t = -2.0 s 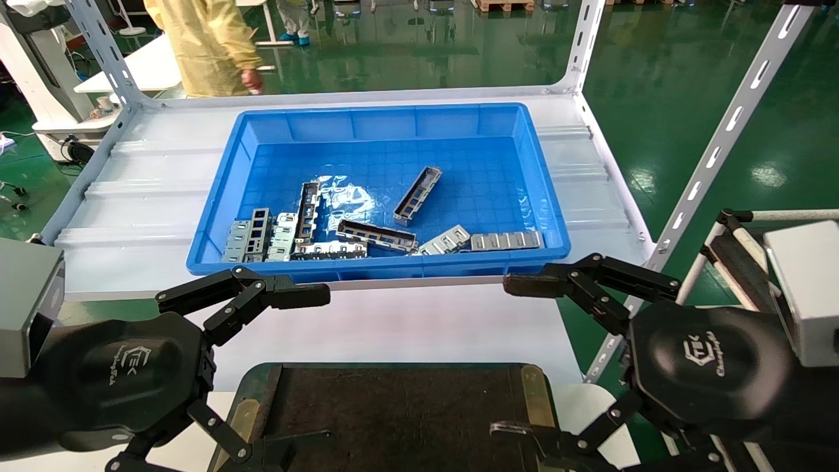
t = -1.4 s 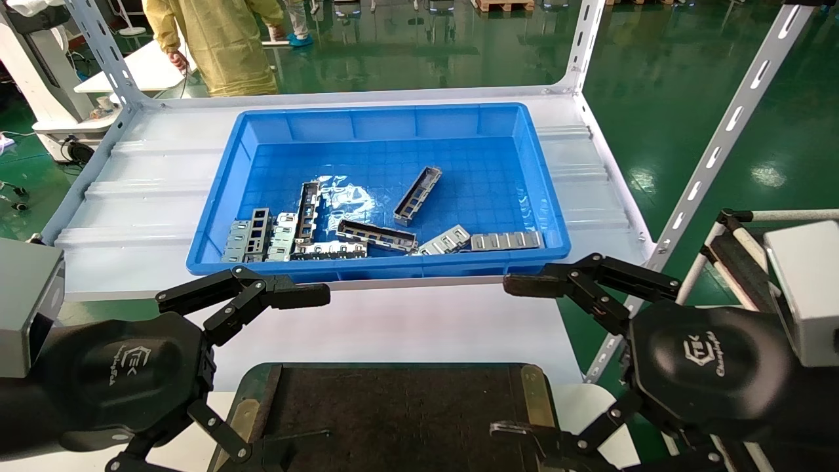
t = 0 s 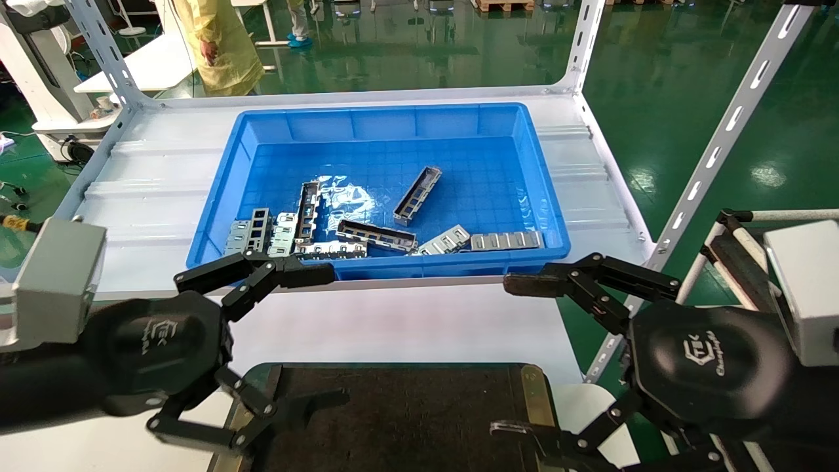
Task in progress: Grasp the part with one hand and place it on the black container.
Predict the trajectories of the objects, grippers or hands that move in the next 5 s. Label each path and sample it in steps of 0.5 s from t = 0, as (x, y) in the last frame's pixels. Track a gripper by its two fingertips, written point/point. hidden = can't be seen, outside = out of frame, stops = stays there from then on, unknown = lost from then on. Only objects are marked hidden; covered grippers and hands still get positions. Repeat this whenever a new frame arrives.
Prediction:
silver metal multi-port part: (417, 195) (417, 195) (417, 195) (417, 195) (417, 195) (417, 195) (417, 195) (421, 193) (444, 162) (468, 177) (495, 262)
robot's left gripper: (337, 376)/(327, 281) (377, 306)/(356, 237) (406, 233)/(377, 187) (422, 212)/(390, 176) (423, 214)/(390, 182) (418, 214)/(384, 187) (416, 217)/(390, 195) (411, 208)/(397, 198) (424, 180)/(415, 172) (440, 190)/(433, 178) (459, 280)/(453, 265)
robot's right gripper: (547, 418)/(548, 303) (547, 418)/(548, 303) (547, 418)/(548, 303) (547, 418)/(548, 303) (547, 418)/(548, 303) (545, 416)/(546, 305) (535, 400)/(537, 314) (525, 373)/(527, 334) (524, 357)/(524, 348) stops

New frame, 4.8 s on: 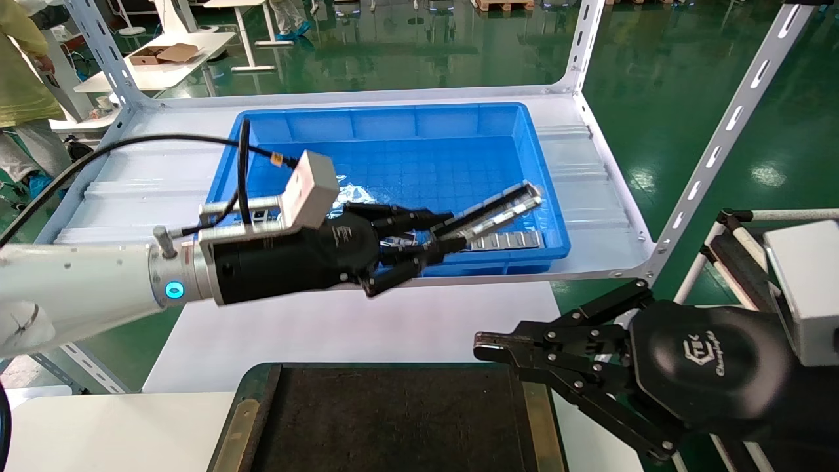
silver metal multi-port part: (486, 216) (507, 330) (484, 416) (465, 411) (447, 406) (438, 401) stops
robot's left gripper: (449, 237)/(443, 223) (466, 353)/(460, 336) (458, 432)/(450, 416) (446, 442)/(435, 433) (439, 435)/(428, 430) (435, 424)/(423, 421) (434, 421)/(423, 419) (432, 426)/(421, 425) (434, 428)/(421, 427) (442, 426)/(419, 423) (448, 416)/(410, 405)
robot's right gripper: (524, 355)/(524, 350) (524, 355)/(524, 350) (524, 355)/(524, 350) (524, 355)/(524, 350) (524, 355)/(524, 350) (524, 355)/(524, 350) (524, 355)/(524, 350) (524, 355)/(524, 350) (524, 360)/(524, 346) (527, 379)/(529, 329) (539, 406)/(540, 310)

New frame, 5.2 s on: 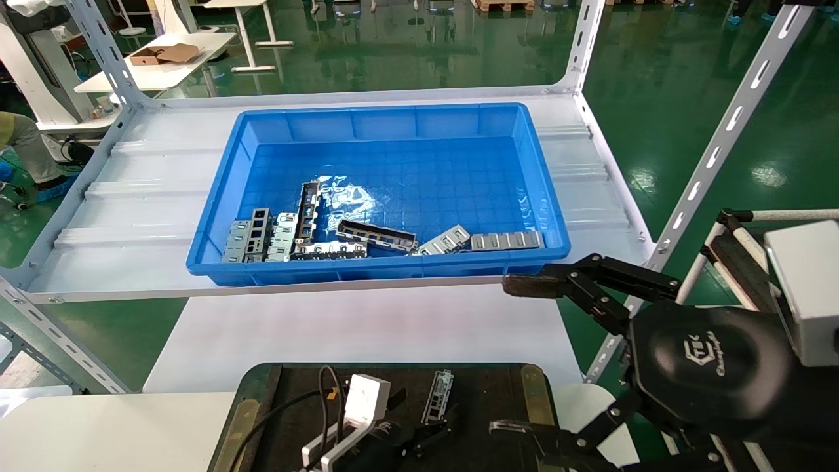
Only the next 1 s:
robot's left gripper: (447, 416)/(407, 399) (431, 444)/(393, 409) outside/(386, 421)

